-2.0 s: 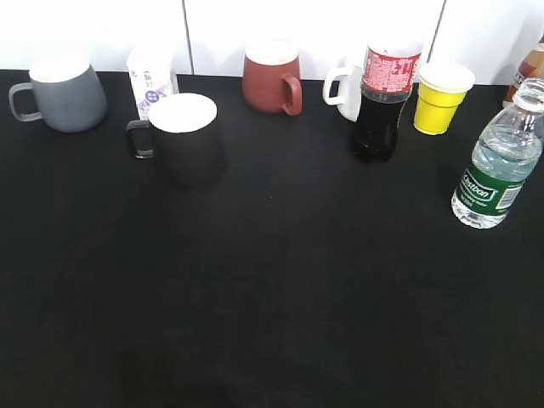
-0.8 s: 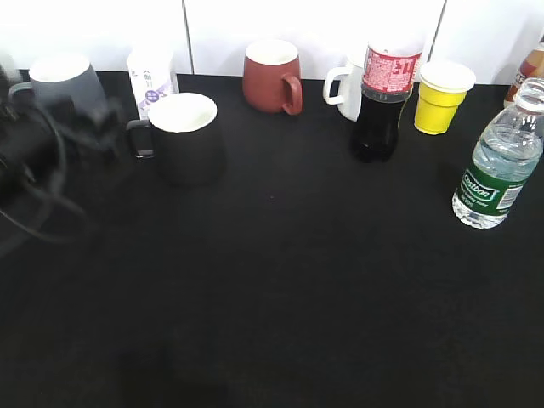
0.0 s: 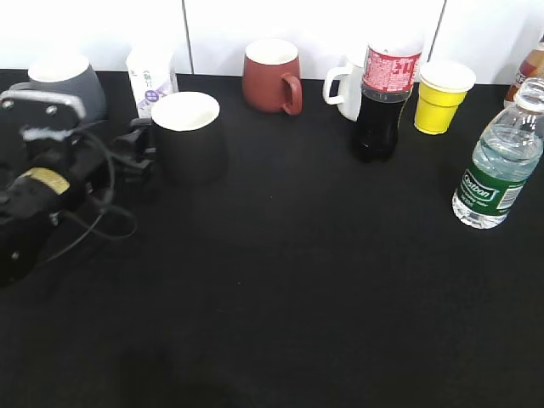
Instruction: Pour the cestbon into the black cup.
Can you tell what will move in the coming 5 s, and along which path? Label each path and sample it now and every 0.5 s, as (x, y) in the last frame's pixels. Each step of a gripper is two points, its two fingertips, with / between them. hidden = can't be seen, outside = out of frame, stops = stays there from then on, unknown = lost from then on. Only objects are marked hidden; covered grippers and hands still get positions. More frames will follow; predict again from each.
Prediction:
black mug with white interior: (185, 139) (187, 137) (180, 152) (184, 149) (188, 147) (189, 147) (189, 148) (216, 171) (313, 181) (392, 185) (391, 189)
green-label Cestbon water bottle: (502, 156) (502, 156) (502, 156) (502, 156) (502, 156) (502, 156) (503, 156) (497, 164) (503, 98) (508, 36) (502, 34)
robot's left gripper: (106, 132)/(142, 135) (154, 121)/(160, 122) (152, 112)/(157, 114) (156, 104)/(160, 106) (156, 105)/(160, 106) (156, 108)/(161, 109) (156, 108)/(161, 110) (173, 118)/(178, 120) (339, 118)/(344, 121) (352, 119)/(357, 123) (350, 123)/(355, 127)
robot's right gripper: outside outside outside outside (522, 240)/outside (469, 207)/(522, 207) (456, 175)/(504, 177) (462, 190)/(499, 190) (450, 44)/(493, 2) (462, 35)/outside (478, 24)/outside

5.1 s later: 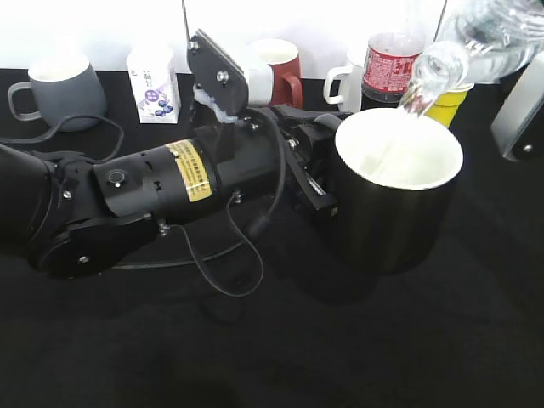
black mug with white interior: (391, 190) (320, 167) (249, 144) (178, 121) (181, 128) (187, 137) (190, 141) stops
green-label Cestbon water bottle: (501, 33) (507, 34) (512, 35) (518, 37) (518, 39) (518, 41) (512, 76) (500, 137) (497, 149) stops
robot's left gripper: (349, 125)/(354, 128) (343, 120)/(347, 123) (315, 105)/(319, 107) (141, 88)/(146, 89) (159, 117)/(163, 118) (139, 140)/(152, 142) (78, 49)/(97, 55) (89, 47)/(107, 55) (101, 111)/(118, 115) (35, 109)/(59, 113) outside
robot's right gripper: (481, 21)/outside (486, 14)/outside (450, 43)/(492, 11) (483, 24)/(522, 22) (483, 24)/(522, 22) (482, 31)/(521, 29) (477, 81)/(517, 77) (452, 166)/(488, 162) (468, 220)/(521, 215) outside outside

